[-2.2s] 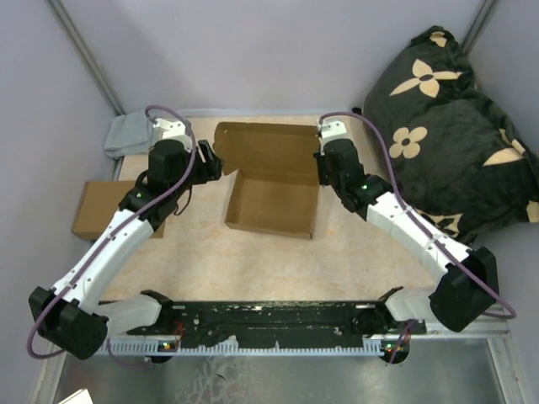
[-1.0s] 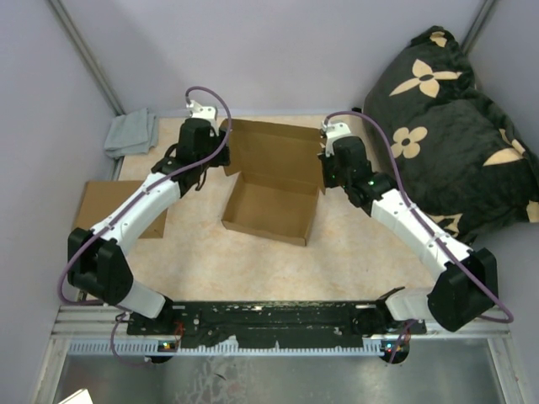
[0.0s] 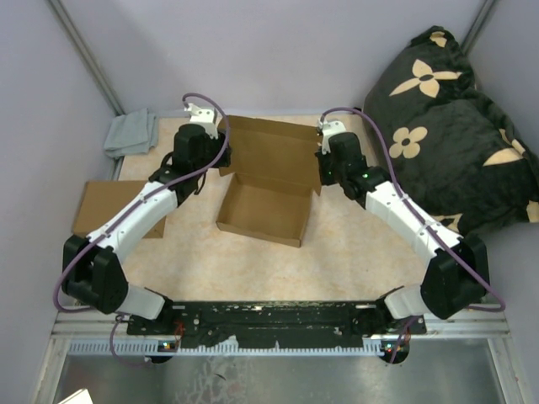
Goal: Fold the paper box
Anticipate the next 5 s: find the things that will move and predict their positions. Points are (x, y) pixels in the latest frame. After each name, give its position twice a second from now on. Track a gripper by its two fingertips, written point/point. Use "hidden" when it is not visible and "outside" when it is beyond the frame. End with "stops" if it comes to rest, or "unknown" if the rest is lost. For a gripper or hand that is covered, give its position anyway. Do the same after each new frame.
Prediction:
brown cardboard box: (269, 181) (269, 181) (268, 179) (276, 174) (280, 192) (280, 194) (281, 201) (280, 203) (280, 203) (281, 201) (282, 198)
robot's left gripper: (213, 147)/(229, 148) (213, 145)/(226, 146) (226, 152)/(226, 152) (230, 156)/(230, 156) (236, 175)/(237, 175) (241, 178)/(242, 178) (226, 216)/(235, 216) (217, 224)/(226, 223) (241, 203)/(250, 203) (248, 200)/(256, 199) (228, 187)/(246, 189)
robot's right gripper: (322, 170)/(323, 170) (322, 170)/(322, 170) (318, 166)/(318, 166) (319, 153)/(319, 153) (323, 178)/(323, 178) (322, 181)/(323, 181) (314, 222)/(337, 219) (315, 230)/(335, 228) (312, 207)/(315, 207) (306, 203)/(309, 203) (308, 192)/(336, 191)

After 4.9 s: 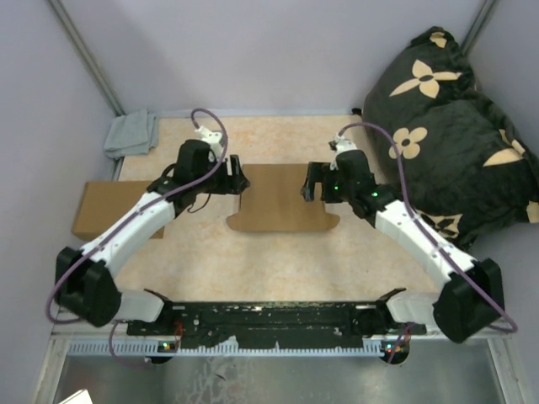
robot's left gripper: (231, 182)/(249, 184) (223, 217)/(241, 217) (227, 221)/(244, 221) (232, 222)/(247, 221) (236, 223)/(251, 223) (240, 223)/(253, 223) (241, 222)/(254, 221) (241, 220)/(253, 219) (239, 221)/(251, 220) (237, 224)/(249, 223) (236, 224)/(247, 224)
robot's right gripper: (304, 190)/(332, 190) (315, 216)/(342, 216) (313, 218)/(341, 216) (307, 219)/(334, 217) (305, 221)/(330, 218) (303, 225)/(327, 222) stops

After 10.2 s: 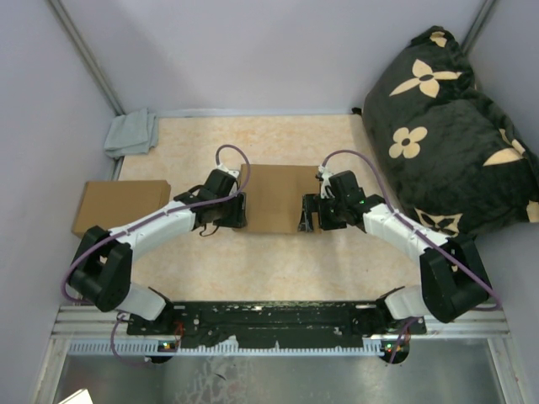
robot's left gripper: (232, 222)/(245, 223) (237, 222)/(246, 223) (237, 224)/(246, 224) (237, 225)/(246, 225) (237, 225)/(245, 224) (234, 227)/(243, 226) (235, 226)/(244, 226) (235, 226)/(243, 225) (232, 223)/(239, 222) (235, 218)/(241, 218) (225, 217)/(234, 216)

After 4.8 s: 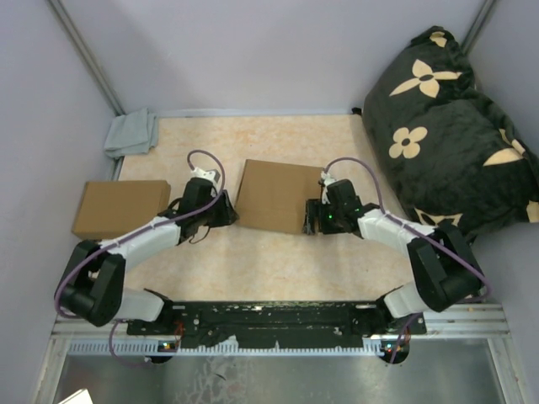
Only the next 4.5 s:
brown cardboard box: (280, 197) (279, 198) (282, 204) (287, 210) (277, 219) (276, 220) (274, 229) (273, 227) (268, 233) (268, 235)
robot's left gripper: (229, 218)/(238, 216) (238, 221)/(238, 221) (247, 235)/(247, 235) (249, 226)/(249, 226) (247, 233)/(250, 233) (280, 263)/(281, 264) (309, 260)/(310, 261) (310, 243)/(310, 243) (292, 230)/(297, 232) (245, 187)/(264, 188)
robot's right gripper: (303, 230)/(324, 228) (303, 179)/(304, 179) (274, 155)/(276, 154) (275, 178)/(277, 177) (272, 186)/(275, 185) (306, 189)/(310, 189) (292, 197)/(295, 196) (286, 190)/(290, 190) (292, 201)/(298, 200) (317, 168)/(346, 166)

